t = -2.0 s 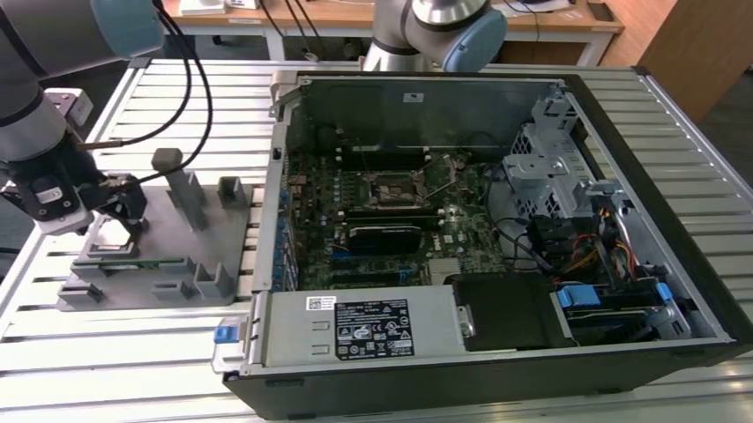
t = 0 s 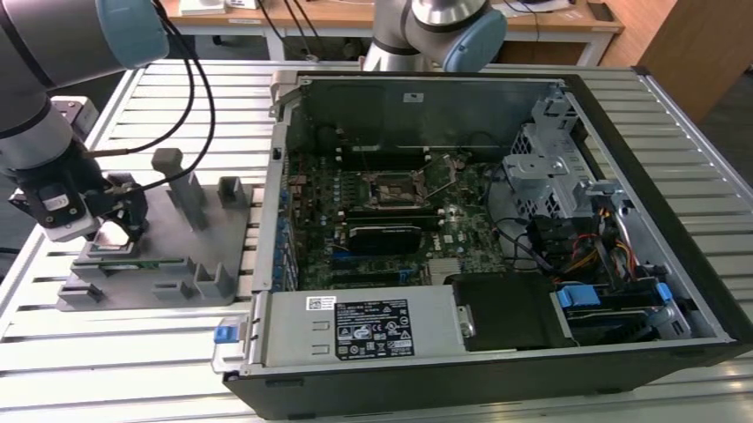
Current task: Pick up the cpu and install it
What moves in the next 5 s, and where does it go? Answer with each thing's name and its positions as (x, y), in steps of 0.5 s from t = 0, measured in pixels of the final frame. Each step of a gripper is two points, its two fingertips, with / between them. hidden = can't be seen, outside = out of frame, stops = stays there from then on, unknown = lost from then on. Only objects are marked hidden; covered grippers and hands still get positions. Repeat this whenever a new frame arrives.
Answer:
square silver CPU chip: (113, 235) (113, 235) (113, 235) (111, 233) (108, 230) (102, 223) (94, 215) (84, 205) (76, 196) (67, 186) (58, 174)
gripper: (142, 240)/(97, 241) (140, 240)/(100, 241) (139, 240)/(100, 241) (137, 241)/(104, 241) (134, 237)/(100, 237) (129, 231)/(94, 231) (122, 222)/(87, 222) (115, 213)/(79, 213) (108, 203)/(70, 203) (100, 193)/(61, 193) (93, 183)/(53, 183)

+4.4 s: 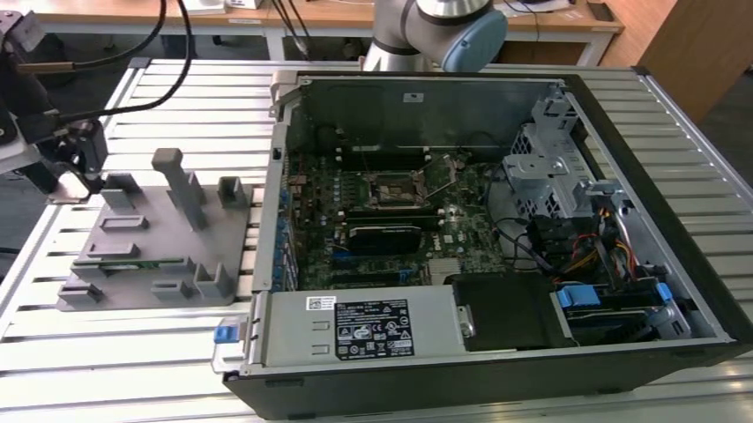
square silver CPU chip: (69, 188) (60, 177) (50, 165) (40, 154) (30, 142) (30, 134) (37, 128) (47, 123) (71, 123) (90, 123) (112, 123)
gripper: (102, 195)/(63, 195) (95, 185)/(55, 185) (89, 177)/(48, 176) (82, 167)/(40, 167) (72, 153)/(28, 153) (60, 138)/(15, 137) (66, 134)/(20, 133) (89, 133)/(43, 133) (112, 133)/(67, 132) (127, 134)/(83, 133) (144, 134)/(99, 133)

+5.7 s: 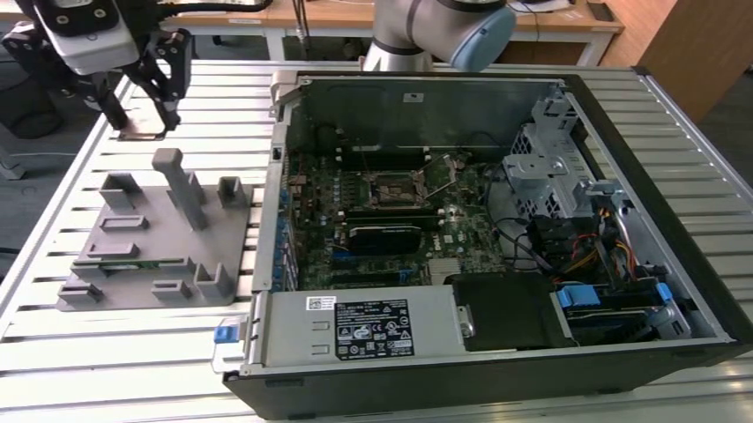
square silver CPU chip: (144, 123) (163, 123) (181, 123) (198, 122) (215, 120) (232, 117) (249, 114) (265, 113) (281, 113) (297, 113) (311, 113)
gripper: (177, 133)/(133, 133) (197, 133)/(154, 132) (213, 132)/(170, 132) (228, 132)/(185, 131) (239, 129)/(197, 129) (259, 125)/(218, 124) (275, 124)/(234, 123) (293, 123)/(252, 123) (308, 123)/(268, 122) (321, 123)/(281, 122) (334, 123)/(295, 122)

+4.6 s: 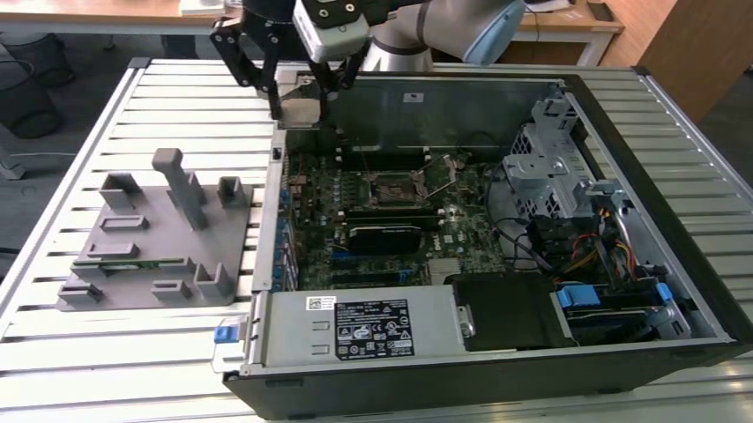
square silver CPU chip: (300, 113) (313, 113) (326, 113) (340, 113) (351, 113) (363, 113) (374, 113) (384, 113) (393, 113) (403, 113) (413, 112)
gripper: (324, 123)/(284, 122) (337, 123)/(297, 122) (350, 123)/(310, 122) (362, 122)/(323, 122) (374, 122)/(335, 122) (384, 122)/(346, 122) (394, 122)/(355, 121) (402, 122)/(364, 121) (411, 122)/(373, 121) (420, 122)/(381, 121) (430, 122)/(392, 121)

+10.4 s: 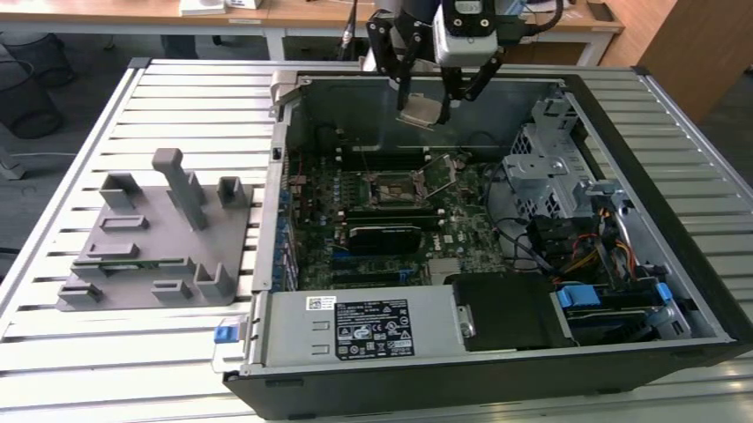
square silver CPU chip: (420, 112) (420, 114) (420, 117) (420, 119) (420, 122) (420, 124) (420, 126) (420, 129) (420, 131) stops
gripper: (439, 125)/(405, 114) (439, 129)/(406, 116) (438, 132)/(407, 118) (438, 136)/(408, 119) (437, 139)/(409, 121) (436, 142)/(411, 122) (435, 144)/(412, 124) (434, 147)/(414, 125) (433, 150)/(415, 128) stops

